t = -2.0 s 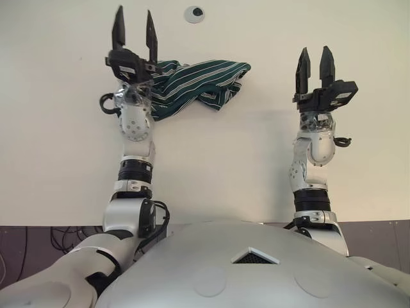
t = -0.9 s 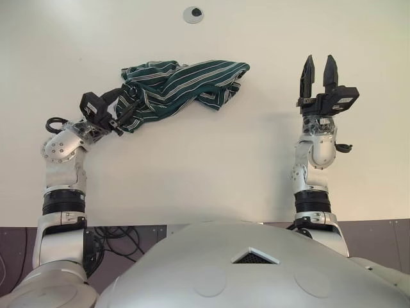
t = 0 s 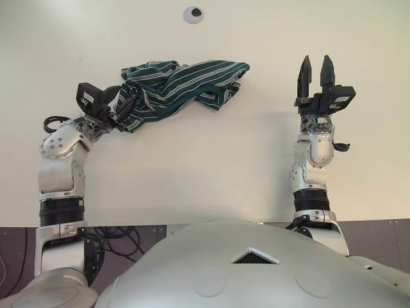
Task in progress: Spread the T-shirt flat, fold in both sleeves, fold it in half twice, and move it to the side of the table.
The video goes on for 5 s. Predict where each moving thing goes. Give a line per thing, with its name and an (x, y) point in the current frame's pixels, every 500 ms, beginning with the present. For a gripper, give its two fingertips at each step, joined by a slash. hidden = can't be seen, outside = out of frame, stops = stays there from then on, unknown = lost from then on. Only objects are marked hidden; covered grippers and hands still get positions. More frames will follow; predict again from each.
green striped T-shirt: (177, 90) (177, 90) (166, 68) (156, 49) (152, 46) (152, 44) (152, 44) (160, 41) (200, 25) (226, 7) (238, 4)
left gripper: (122, 87)/(136, 97) (126, 96)/(130, 99) (94, 42)/(100, 44) (69, 0)/(76, 0) outside outside outside outside outside outside outside
right gripper: (307, 55)/(326, 55) (306, 55)/(325, 55) (315, 42)/(337, 39) (304, 40)/(327, 32) (230, 78)/(244, 57) (214, 83)/(227, 68) (215, 80)/(222, 69) (219, 75)/(222, 71) outside outside outside

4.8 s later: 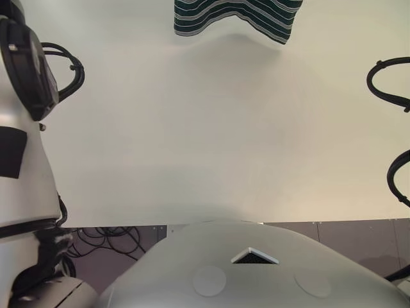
green striped T-shirt: (236, 2) (242, 6) (222, 99) (215, 117) (208, 132) (207, 132) (207, 133) (207, 141) (206, 146) (204, 132) (205, 129)
left gripper: outside outside (164, 130)/(163, 135) (159, 154)/(156, 163) (155, 175)/(150, 187) (163, 144)/(159, 156) (160, 133)/(158, 144) (160, 143)/(158, 154) (180, 112)/(176, 126) (170, 73)/(172, 81) (150, 100)/(154, 109)
right gripper: outside outside (288, 94)/(288, 87) (267, 155)/(268, 142) (260, 194)/(257, 177) (261, 151)/(260, 136) (274, 153)/(273, 139) (284, 205)/(283, 189) (279, 142)/(280, 125) (247, 80)/(252, 69) (251, 68)/(257, 56)

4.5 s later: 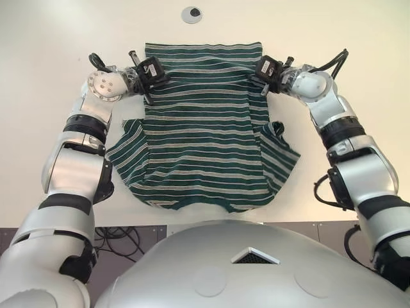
green striped T-shirt: (204, 132) (205, 129) (206, 127) (206, 124) (206, 124) (207, 124) (211, 121) stops
left gripper: (170, 73)/(172, 81) (150, 100)/(154, 109) (130, 127)/(135, 136) (115, 146)/(121, 155) (117, 146)/(120, 152) (126, 141)/(127, 145) (165, 129)/(166, 133) (192, 125)/(195, 131) (191, 99)/(198, 109) (184, 73)/(196, 84) (184, 67)/(196, 79)
right gripper: (247, 80)/(252, 69) (251, 68)/(257, 56) (255, 56)/(263, 42) (259, 46)/(268, 32) (260, 46)/(269, 32) (260, 46)/(270, 32) (270, 46)/(281, 33) (289, 85)/(300, 74) (297, 144)/(304, 137) (294, 146)/(299, 141) (293, 146)/(295, 143)

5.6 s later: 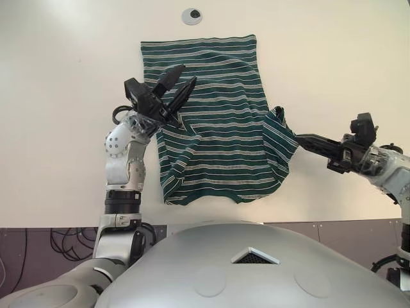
green striped T-shirt: (211, 119) (206, 117) (206, 117) (205, 118) (205, 118) (205, 118) (204, 118) (211, 137) (214, 133) (214, 122) (214, 116)
left gripper: (185, 65)/(197, 77) (171, 78)/(183, 91) (161, 139)/(167, 154) (158, 164)/(160, 186) (161, 167)/(164, 194) (172, 178)/(171, 195) (177, 186)/(175, 193) (174, 193)/(173, 197) (171, 132)/(172, 137) (167, 92)/(170, 98) (132, 35)/(142, 39)
right gripper: (293, 139)/(295, 135) (239, 146)/(241, 142) (226, 144)/(229, 139) (278, 169)/(283, 152) (274, 188)/(277, 164) (260, 195)/(259, 173) (256, 193)/(255, 183) (268, 197)/(268, 192) (264, 128)/(266, 124) (259, 94)/(264, 88) (260, 66)/(273, 54)

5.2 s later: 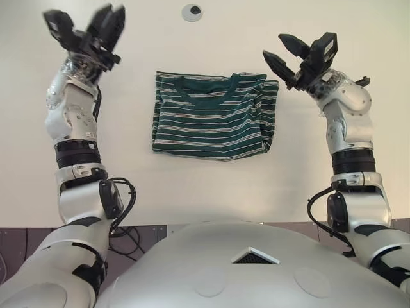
green striped T-shirt: (214, 116) (217, 123) (221, 129) (223, 135) (224, 137) (224, 137) (222, 146) (220, 158) (218, 170) (216, 155) (213, 146)
left gripper: (111, 4)/(124, 6) (142, 49)/(150, 59) (173, 95)/(176, 111) (146, 79)/(153, 95) (157, 146)/(163, 166) (190, 156)/(190, 181) (191, 170)/(190, 192) (185, 185)/(183, 201) (178, 200)/(177, 210) (176, 162)/(177, 171) (174, 130)/(177, 137)
right gripper: (263, 51)/(279, 35) (255, 97)/(264, 78) (248, 143)/(250, 122) (243, 132)/(250, 111) (291, 162)/(299, 141) (279, 176)/(284, 150) (277, 187)/(280, 165) (278, 196)/(279, 180) (279, 205)/(277, 196) (272, 158)/(271, 149) (254, 130)/(257, 120)

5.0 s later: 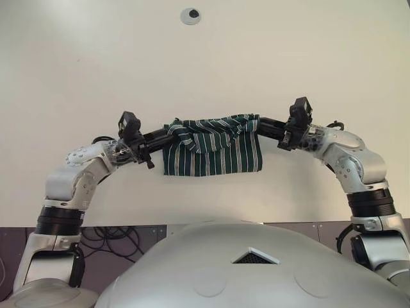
green striped T-shirt: (213, 146) (212, 145) (215, 140) (218, 133) (220, 130) (220, 130) (216, 123) (215, 116) (217, 114) (243, 97) (354, 92)
left gripper: (174, 130)/(177, 137) (149, 102)/(154, 106) (163, 115)/(169, 123) (188, 139)/(194, 151) (200, 141)/(206, 155) (206, 123)/(212, 136) (199, 104)/(206, 113) (166, 77)/(173, 81) (122, 44)/(129, 43) (112, 21)/(122, 18) (119, 21)/(131, 19)
right gripper: (254, 130)/(257, 120) (261, 86)/(268, 82) (252, 103)/(258, 96) (239, 135)/(243, 123) (233, 145)/(237, 131) (233, 131)/(238, 118) (230, 117)/(236, 104) (226, 105)/(232, 91) (222, 93)/(228, 77) (245, 87)/(252, 77) (395, 56)/(409, 62)

